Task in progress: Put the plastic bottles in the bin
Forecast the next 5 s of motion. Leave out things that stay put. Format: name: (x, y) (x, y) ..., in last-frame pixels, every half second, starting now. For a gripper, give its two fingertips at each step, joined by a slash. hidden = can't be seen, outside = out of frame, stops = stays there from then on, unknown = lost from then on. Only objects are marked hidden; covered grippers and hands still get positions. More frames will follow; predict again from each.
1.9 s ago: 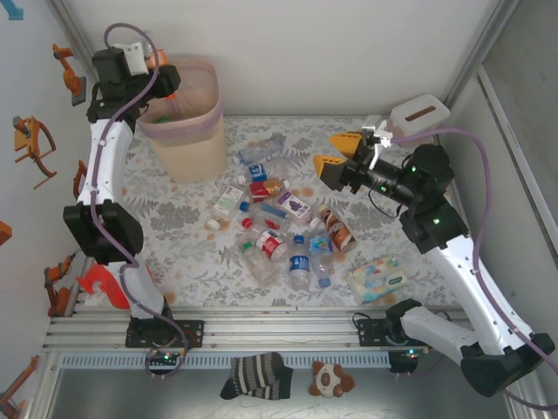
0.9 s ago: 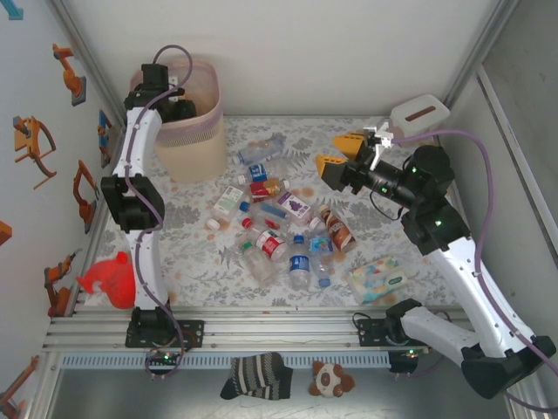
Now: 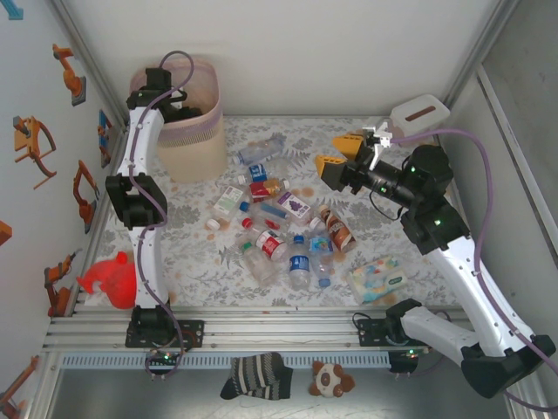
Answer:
brown coffee bottle: (337, 228) (337, 228) (337, 228) (337, 228) (337, 228) (337, 228) (337, 227) (339, 223) (341, 220) (332, 199) (319, 177)
robot's left gripper: (178, 126)/(199, 123) (173, 116)/(197, 112) (166, 99)/(192, 94) (172, 111)/(199, 108) (175, 141)/(201, 136) (181, 155)/(205, 150) (180, 156)/(204, 150) (177, 157)/(202, 152) (178, 157)/(203, 152) (199, 142)/(219, 141) (242, 134)/(255, 151)
robot's right gripper: (317, 156)/(332, 142) (318, 156)/(333, 142) (321, 156)/(339, 146) (318, 177)/(337, 170) (321, 203)/(339, 198) (321, 211)/(336, 206) (318, 212)/(332, 207) (320, 216)/(330, 212) (323, 208)/(332, 204) (320, 173)/(329, 169) (301, 147)/(310, 142)

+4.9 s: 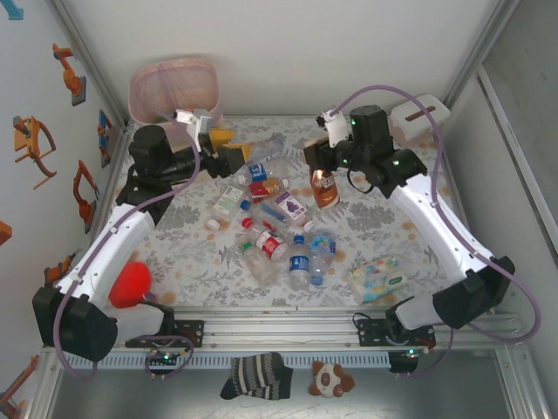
brown coffee bottle: (322, 178) (308, 173) (295, 168) (297, 167) (298, 165) (281, 151) (239, 115) (207, 91) (190, 85) (183, 83) (188, 91)
robot's left gripper: (233, 133)/(248, 146) (273, 146)/(279, 174) (302, 165)/(298, 193) (304, 173)/(298, 195) (303, 176)/(298, 193) (300, 174)/(296, 190) (261, 138)/(265, 152) (185, 100)/(199, 105) (167, 88)/(181, 88) (179, 99)/(192, 104) (180, 101)/(196, 108)
robot's right gripper: (305, 150)/(314, 146) (294, 137)/(300, 130) (287, 143)/(290, 133) (292, 142)/(295, 131) (292, 142)/(296, 131) (299, 152)/(307, 133) (306, 158)/(316, 139) (304, 156)/(315, 139) (305, 157)/(317, 140) stops

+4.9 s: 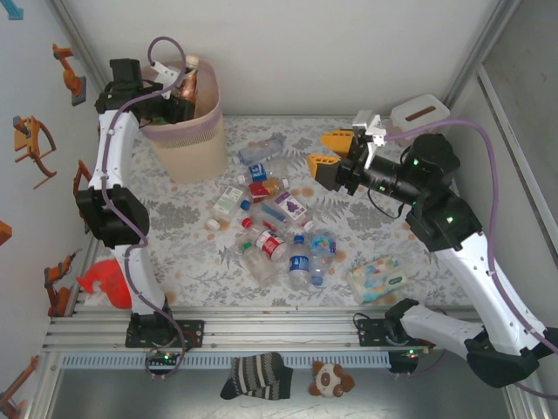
brown coffee bottle: (187, 88) (189, 100) (191, 112) hidden hidden hidden hidden hidden hidden hidden hidden
clear bottle with colourful light blue label: (321, 254) (321, 254) (321, 254) (321, 254) (321, 254) (321, 254) (321, 254) (321, 254) (321, 254) (325, 243) (322, 212)
robot's left gripper: (181, 102)/(195, 108) (180, 100)/(196, 108) (177, 88)/(193, 95) (177, 95)/(192, 99) (198, 122)/(213, 126) (216, 143)/(230, 148) (220, 145)/(234, 149) (218, 145)/(233, 149) (218, 145)/(233, 149) (222, 145)/(236, 150) (251, 149)/(265, 159)
robot's right gripper: (309, 156)/(321, 140) (308, 156)/(320, 140) (311, 153)/(324, 139) (307, 159)/(323, 152) (313, 181)/(328, 182) (316, 222)/(338, 228) (313, 235)/(342, 244) (310, 238)/(337, 247) (313, 238)/(333, 245) (319, 229)/(338, 236) (320, 178)/(341, 185)

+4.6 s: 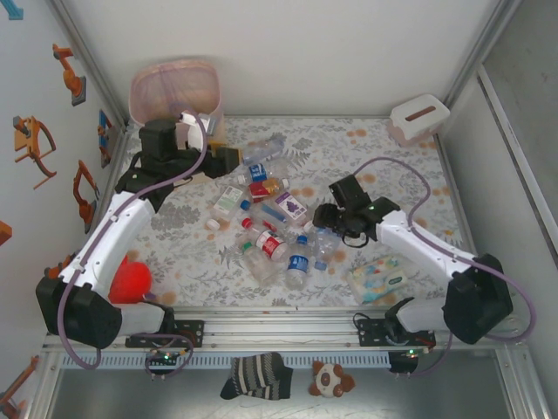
clear bottle with colourful light blue label: (326, 240) (321, 205) (317, 172) (316, 152) (315, 149) (314, 147) (282, 125) (217, 90) (192, 86) (178, 89) (173, 94)
robot's left gripper: (226, 145)/(240, 151) (258, 149)/(273, 161) (289, 157)/(301, 175) (312, 160)/(323, 178) (318, 161)/(323, 171) (316, 162)/(321, 171) (286, 142)/(295, 150) (216, 103)/(230, 107) (163, 81)/(178, 80) (166, 96)/(179, 93) (171, 105)/(184, 101)
robot's right gripper: (319, 220)/(339, 226) (319, 169)/(340, 175) (315, 142)/(335, 146) (317, 131)/(335, 134) (317, 130)/(336, 134) (319, 129)/(345, 135) (327, 129)/(354, 135) (324, 133)/(352, 139) stops

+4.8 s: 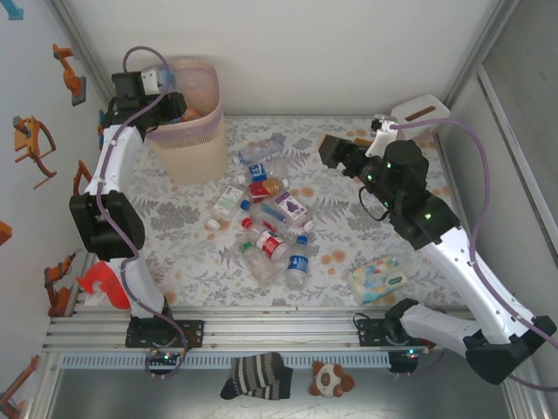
clear bottle with colourful light blue label: (170, 92) (177, 97) (183, 103) (190, 108) stops
bottle with purple grape label: (292, 208) (292, 208) (292, 208) (292, 208) (292, 208) (292, 208) (291, 208) (291, 207) (291, 204) (292, 195) (288, 181)
robot's left gripper: (170, 104)/(182, 100) (171, 108)/(186, 102) (171, 105)/(188, 99) (167, 94)/(183, 89) (180, 119)/(196, 116) (199, 147)/(215, 145) (197, 158)/(214, 155) (197, 163)/(214, 159) (196, 162)/(214, 159) (198, 163)/(215, 159) (227, 154)/(244, 155)
robot's right gripper: (326, 135)/(353, 141) (327, 135)/(354, 141) (327, 135)/(354, 141) (318, 143)/(346, 148) (308, 165)/(335, 168) (298, 198)/(321, 193) (295, 218)/(314, 206) (292, 222)/(308, 209) (293, 220)/(307, 209) (295, 211)/(310, 200) (295, 195)/(308, 179)

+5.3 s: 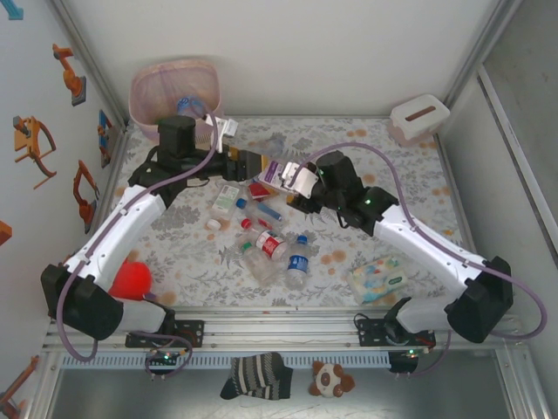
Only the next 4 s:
bottle with purple grape label: (281, 176) (276, 190) (271, 203) (267, 213) (262, 191) (231, 140) (187, 82) (184, 72) (195, 92)
robot's left gripper: (251, 154)/(266, 160) (257, 167)/(268, 177) (268, 200)/(277, 214) (270, 207)/(274, 215) (264, 200)/(269, 207) (223, 138)/(232, 142) (176, 81)/(184, 79) (181, 79)/(188, 74) (195, 106)/(200, 100)
robot's right gripper: (290, 194)/(300, 174) (287, 211)/(287, 188) (287, 215)/(280, 195) (289, 214)/(280, 195) (298, 219)/(290, 189) (306, 213)/(315, 181) (302, 202)/(320, 174) stops

